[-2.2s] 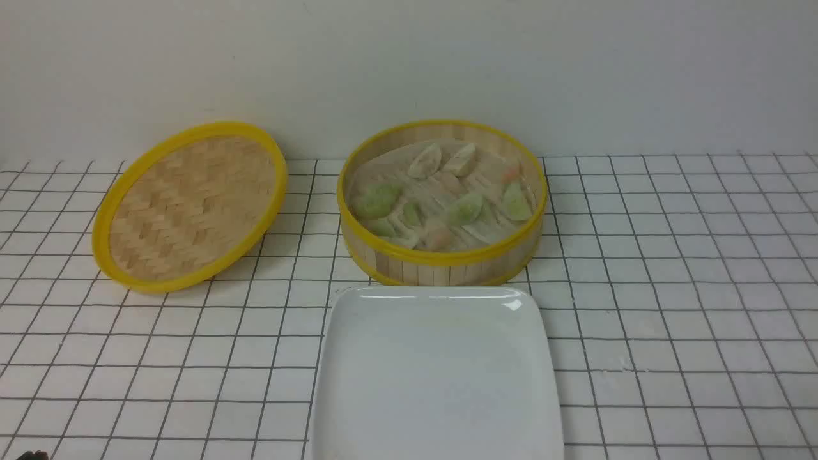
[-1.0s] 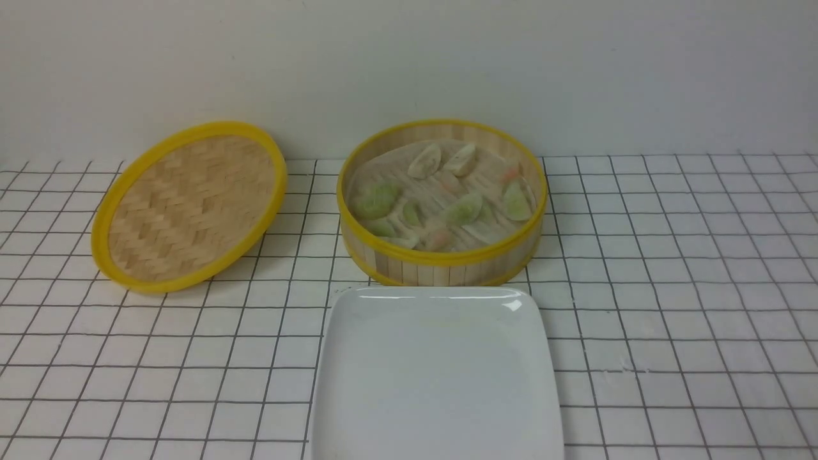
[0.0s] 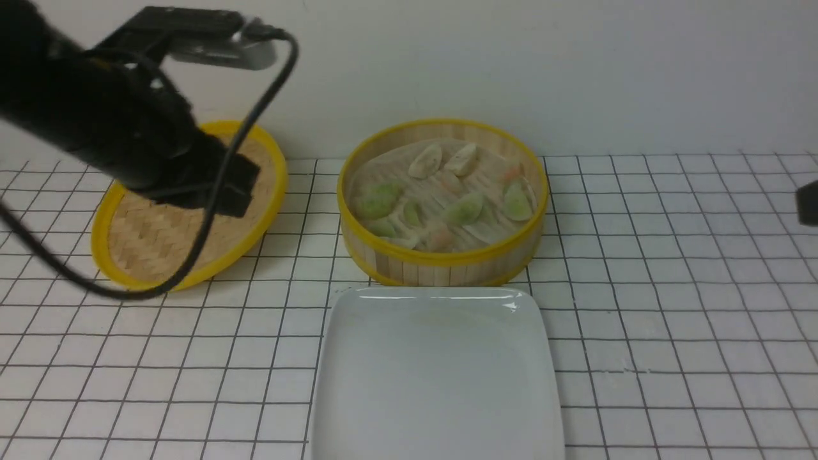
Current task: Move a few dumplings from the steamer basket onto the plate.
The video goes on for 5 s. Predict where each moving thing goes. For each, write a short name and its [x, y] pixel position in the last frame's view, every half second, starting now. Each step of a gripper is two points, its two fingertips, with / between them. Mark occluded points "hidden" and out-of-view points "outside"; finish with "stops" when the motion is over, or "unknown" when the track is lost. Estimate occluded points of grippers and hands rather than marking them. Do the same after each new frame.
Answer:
pale green dumpling: [372, 204] [371, 205] [369, 208] [369, 222] [368, 237] [365, 289] [384, 422] [394, 454] stops
pale green dumpling: [515, 202] [515, 202] [515, 202] [515, 202] [515, 202] [515, 202] [515, 202] [515, 202] [518, 202] [506, 154] [484, 177]
robot's left gripper: [237, 206]/[237, 206] [358, 168]/[370, 176] [369, 195]/[398, 215] [369, 198]/[381, 208] [378, 79]/[393, 90] [371, 290]/[389, 299] [356, 328]/[407, 357] [319, 197]/[319, 197] [302, 174]/[302, 174] [304, 175]/[304, 175] [277, 250]/[277, 250]
robot's right gripper: [811, 208]/[811, 208] [761, 222]/[762, 222] [761, 222]/[762, 222] [761, 222]/[762, 222] [754, 219]/[754, 219] [686, 183]/[686, 183] [540, 139]/[552, 136] [500, 178]/[529, 169] [501, 198]/[517, 193] [491, 91]/[510, 87] [444, 319]/[463, 309]

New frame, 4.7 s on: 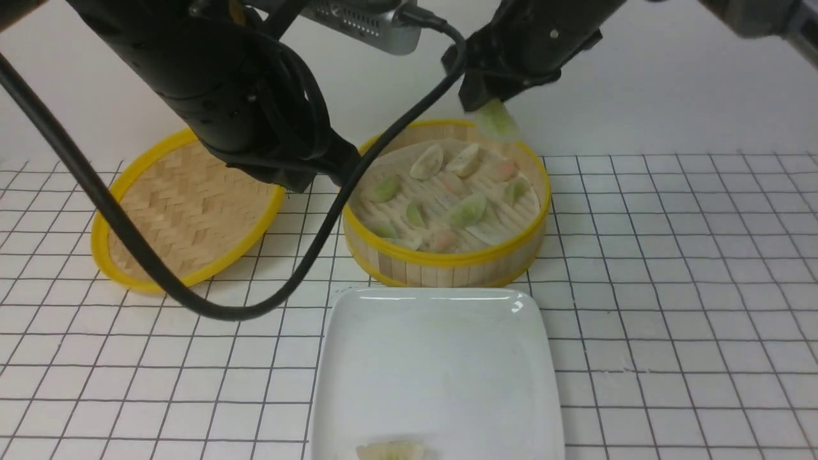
pale green dumpling: [496, 121] [476, 214] [457, 306] [441, 379] stops
robot's left gripper: [301, 178]/[301, 178] [257, 318]/[257, 318] [263, 338]/[263, 338] [309, 296]/[309, 296] [313, 271]/[313, 271] [159, 284]/[159, 284] [96, 312]/[96, 312] outside stops
robot's right gripper: [466, 108]/[486, 103] [442, 356]/[464, 344] [473, 240]/[500, 224] [774, 192]/[774, 191] outside outside outside outside outside outside outside

